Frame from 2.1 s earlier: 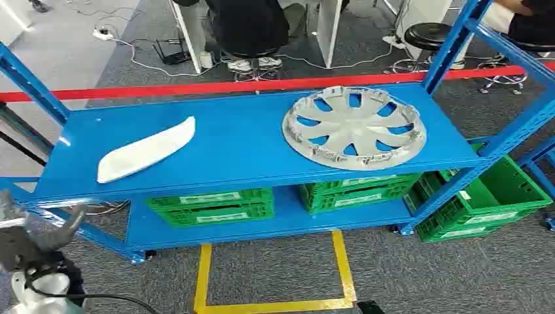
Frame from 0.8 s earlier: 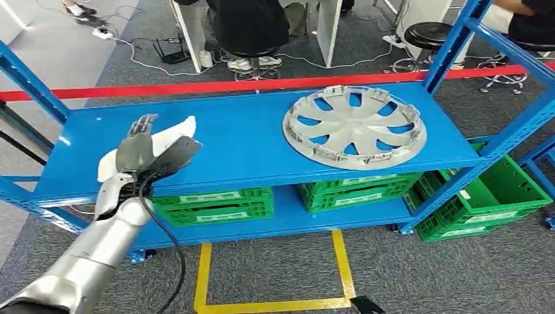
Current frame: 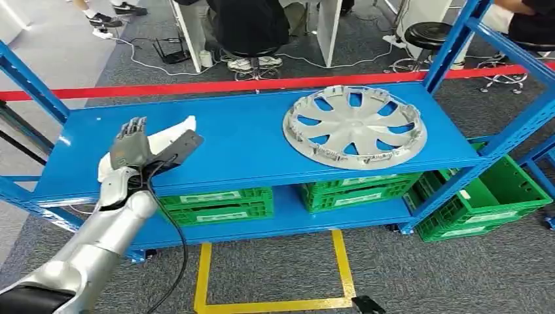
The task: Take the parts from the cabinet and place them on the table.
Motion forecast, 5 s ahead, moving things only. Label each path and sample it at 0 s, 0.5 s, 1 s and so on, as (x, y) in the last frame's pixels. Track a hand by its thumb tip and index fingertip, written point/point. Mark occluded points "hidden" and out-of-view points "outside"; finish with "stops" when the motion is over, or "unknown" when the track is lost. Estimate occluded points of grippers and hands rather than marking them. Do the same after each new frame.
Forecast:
left robot hand: (166, 156)/(145, 119) (171, 158)/(159, 123) (163, 160)/(154, 130) (144, 167)/(130, 138) (129, 172)/(112, 144) (132, 171)/(118, 142) (135, 169)/(124, 140) (137, 168)/(128, 140) (137, 168)/(130, 140) (137, 166)/(131, 145) (136, 164)/(131, 147)

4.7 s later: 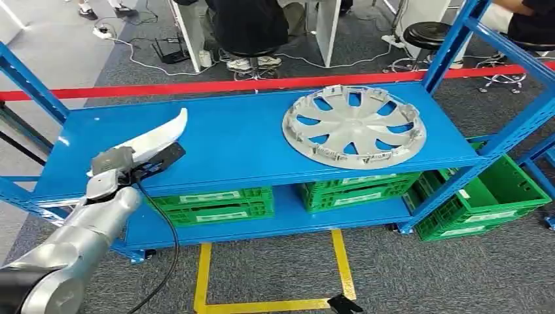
white curved plastic trim part: (140, 147) (137, 146) (134, 144) (135, 143) (123, 131) (106, 129) (97, 133) (94, 135) (94, 133) (89, 134) (98, 132)
left robot hand: (137, 165)/(132, 148) (136, 163)/(131, 147) (135, 161)/(128, 144) (140, 161)/(129, 147) (127, 159)/(113, 146) (113, 163)/(99, 153) (105, 170)/(92, 162) (101, 175)/(89, 167) (103, 174)/(90, 165) (98, 175)/(86, 166) (106, 170)/(91, 161)

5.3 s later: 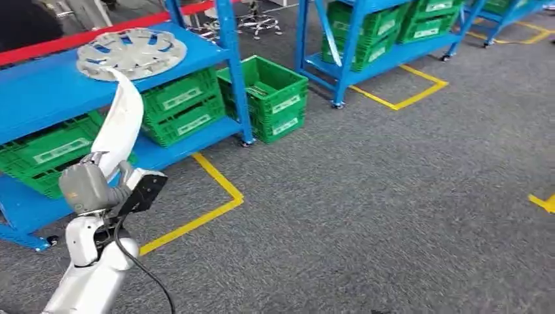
white curved plastic trim part: (117, 128) (111, 132) (103, 135) (105, 136) (107, 134) (106, 132) (105, 127) (104, 122) (111, 120) stops
left robot hand: (123, 162)/(105, 153) (119, 167)/(101, 158) (112, 171)/(90, 162) (113, 171)/(91, 163) (115, 169)/(92, 160) (114, 169)/(91, 158) (113, 165)/(91, 155) (112, 161)/(92, 152) (118, 160)/(100, 151) stops

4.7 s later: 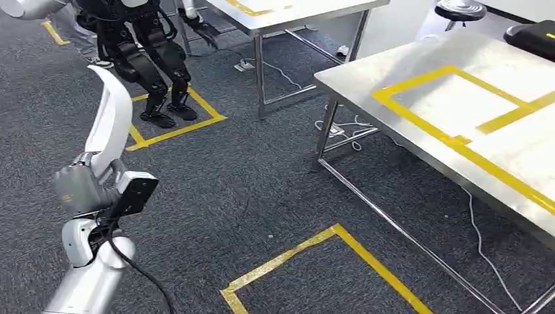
white curved plastic trim part: (108, 122) (113, 124) (113, 125) (111, 126) (110, 128) (112, 128) (116, 128) (116, 128) (114, 128) (109, 129) (100, 130)
left robot hand: (115, 161)/(96, 153) (120, 163)/(102, 155) (121, 164)/(102, 156) (119, 165)/(101, 157) (117, 166)/(99, 158) (118, 167)/(101, 159) (122, 166)/(106, 157) (122, 166)/(107, 157) (120, 166)/(104, 158) (116, 167)/(99, 159) (108, 169)/(90, 160)

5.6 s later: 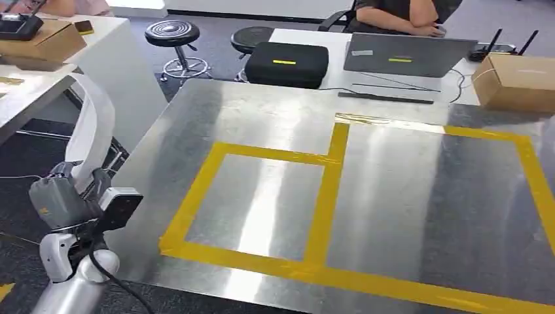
white curved plastic trim part: (90, 132) (92, 135) (89, 135) (95, 135) (108, 135) (111, 133) (110, 133) (109, 133) (84, 119) (77, 122) (79, 124)
left robot hand: (99, 171)/(80, 162) (99, 174)/(81, 166) (96, 173)/(79, 166) (101, 173)/(84, 165) (113, 174)/(95, 164) (113, 172)/(96, 163) (112, 172)/(95, 163) (111, 172)/(94, 162) (94, 160)/(68, 153) (88, 165)/(62, 157) (89, 167)/(64, 159)

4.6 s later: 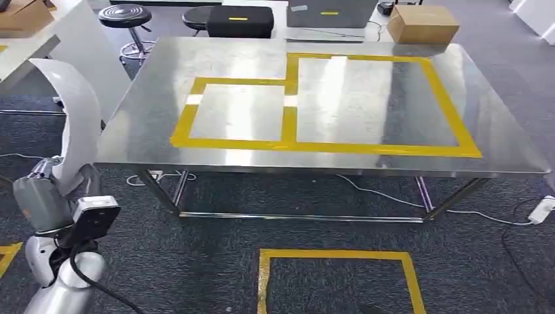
white curved plastic trim part: (75, 123) (80, 124) (86, 122) (90, 121) (93, 120) (98, 117) (101, 119) (107, 121) stops
left robot hand: (87, 167)/(61, 158) (90, 167)/(65, 159) (97, 165)/(72, 156) (101, 164)/(75, 155) (102, 163)/(78, 154) (106, 161)/(82, 152) (107, 160)/(84, 152) (111, 162)/(88, 154) stops

